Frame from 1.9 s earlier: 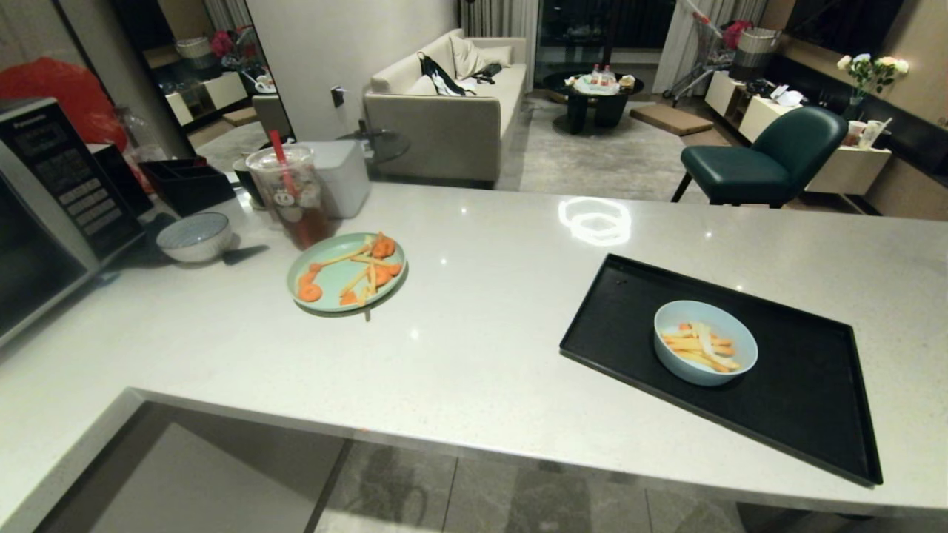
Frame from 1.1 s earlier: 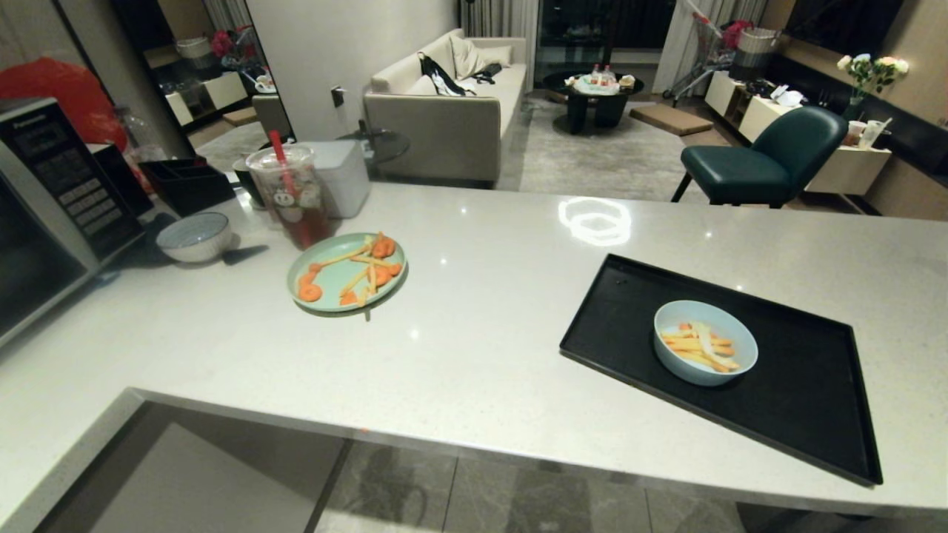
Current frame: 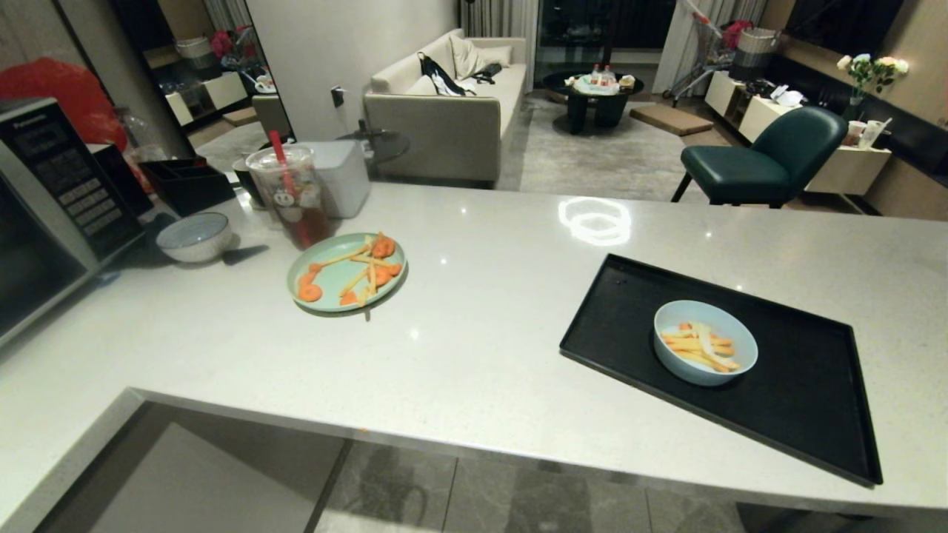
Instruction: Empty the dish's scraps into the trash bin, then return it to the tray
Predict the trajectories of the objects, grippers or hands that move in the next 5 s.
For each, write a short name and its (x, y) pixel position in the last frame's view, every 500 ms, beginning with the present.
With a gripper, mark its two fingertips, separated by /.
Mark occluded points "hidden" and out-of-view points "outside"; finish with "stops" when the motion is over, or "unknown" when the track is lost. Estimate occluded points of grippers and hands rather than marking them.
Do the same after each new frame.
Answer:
robot's right gripper: outside (905, 373)/(907, 372) (783, 317)/(784, 317) (740, 331)/(772, 338) (733, 322)/(803, 340) (732, 328)/(814, 350) (714, 340)/(796, 366) (709, 344)/(792, 370) (706, 345)/(790, 371) (720, 350)/(777, 368) (747, 357)/(750, 358)

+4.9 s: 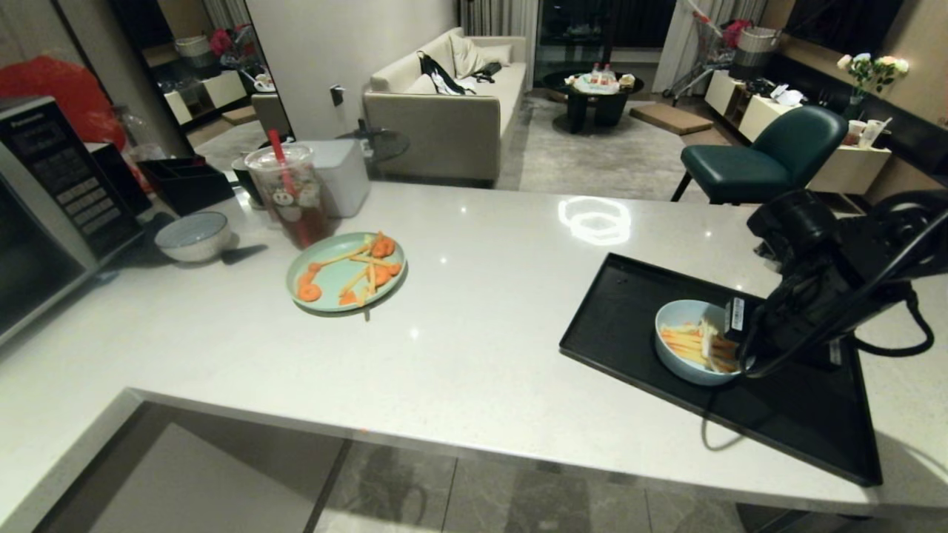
light blue bowl with food scraps: (707, 343) (707, 343) (708, 345) (717, 352) (733, 365) (746, 373) (783, 428) (822, 474) (839, 492) (838, 498) (833, 502)
robot's right gripper: (747, 357)/(749, 357) (747, 357)/(750, 358) (751, 356)/(753, 356) (764, 362)/(766, 363) (781, 375)/(784, 376) (793, 386)/(796, 387) (828, 434)/(832, 435) (879, 496)/(883, 497) (894, 506)/(898, 507) (899, 524)/(902, 525) (894, 527)/(897, 529)

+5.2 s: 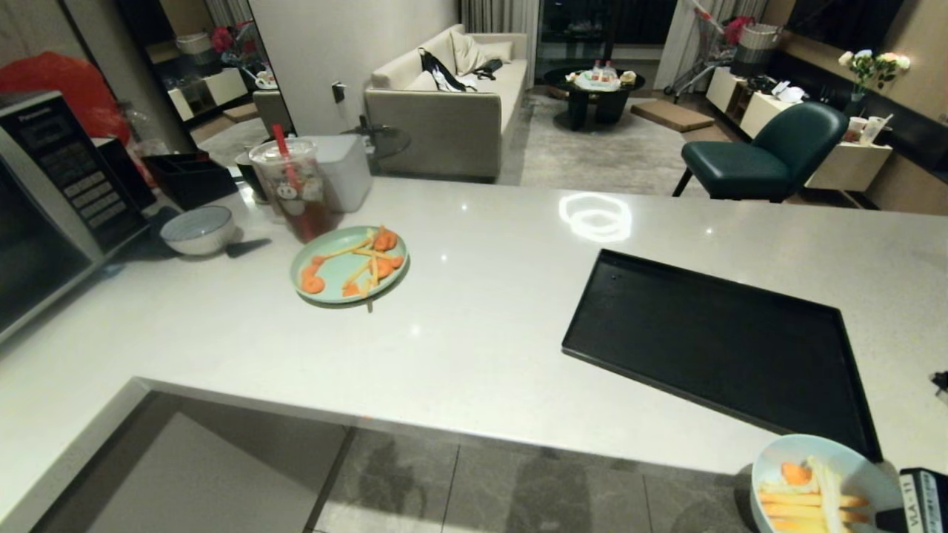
black rectangular tray: (721, 342) (694, 302) (674, 266) (673, 268) (673, 268) (673, 268) (622, 259) (484, 254) (374, 266) (333, 273) (331, 274)

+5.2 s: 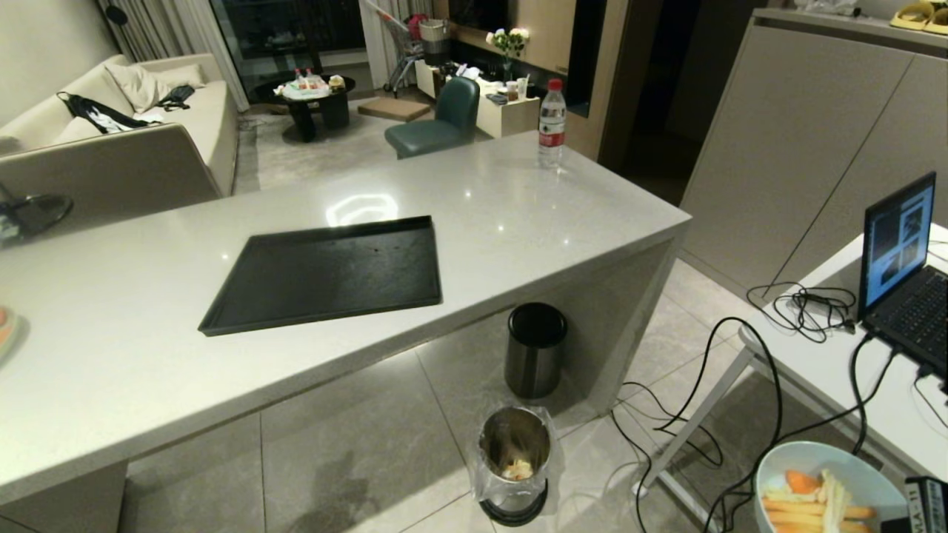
black rectangular tray: (330, 274) (330, 274) (330, 274) (330, 274) (330, 273) (329, 270) (316, 236) (299, 193) (284, 156) (277, 134) (273, 121)
robot's right gripper: outside (894, 532)/outside (894, 532)/outside (894, 532)/outside (899, 527)/(902, 528) (899, 530)/(903, 531) outside outside outside stops

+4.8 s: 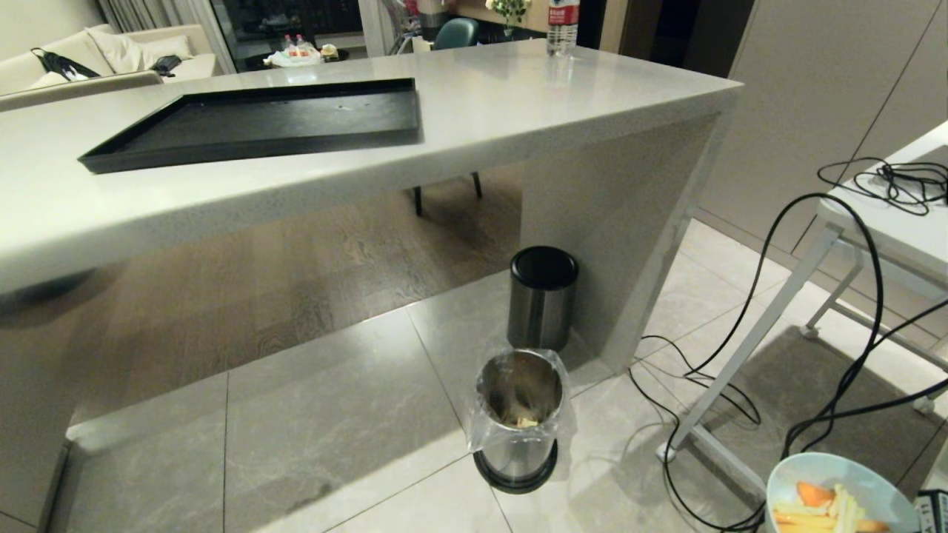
light blue bowl with food scraps: (847, 521) (847, 526) (847, 530) (842, 521) (836, 513) (831, 505) stops
black rectangular tray: (273, 121) (272, 121) (268, 114) (257, 103) (247, 92) (237, 81) hidden hidden hidden hidden hidden
robot's right gripper: outside outside outside outside outside (886, 527)/(890, 529) stops

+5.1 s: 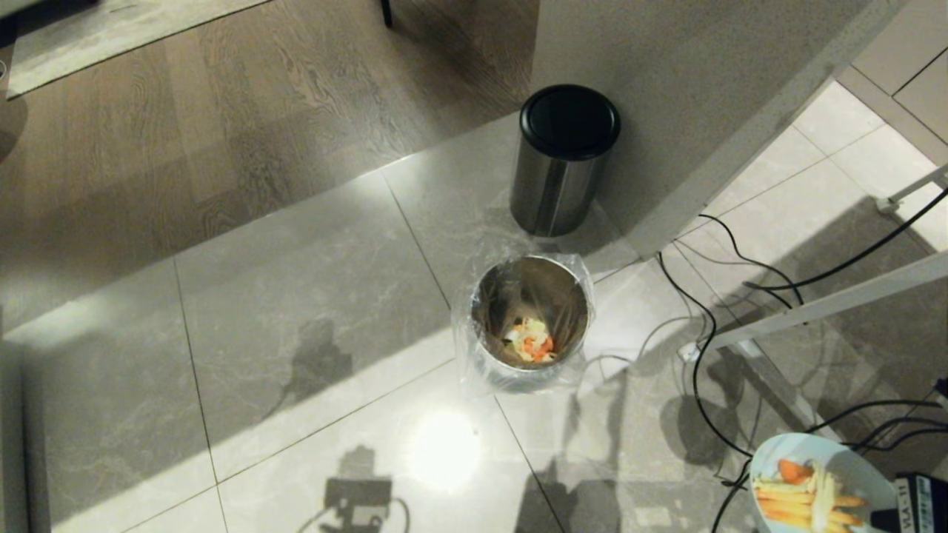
light blue bowl with food scraps: (828, 500) (828, 501) (831, 502) (832, 501) (832, 500) (832, 503) (828, 499) (823, 495) (816, 489) (793, 457) (721, 364)
robot's right gripper: (885, 527)/(889, 528) (885, 527)/(889, 528) (886, 527)/(890, 529) (887, 528)/(891, 529) (888, 528)/(891, 529) (888, 529)/(891, 530) (880, 517)/(883, 518) (874, 516)/(878, 517) (874, 517)/(878, 518) (844, 474)/(847, 475) (764, 367)/(767, 368)

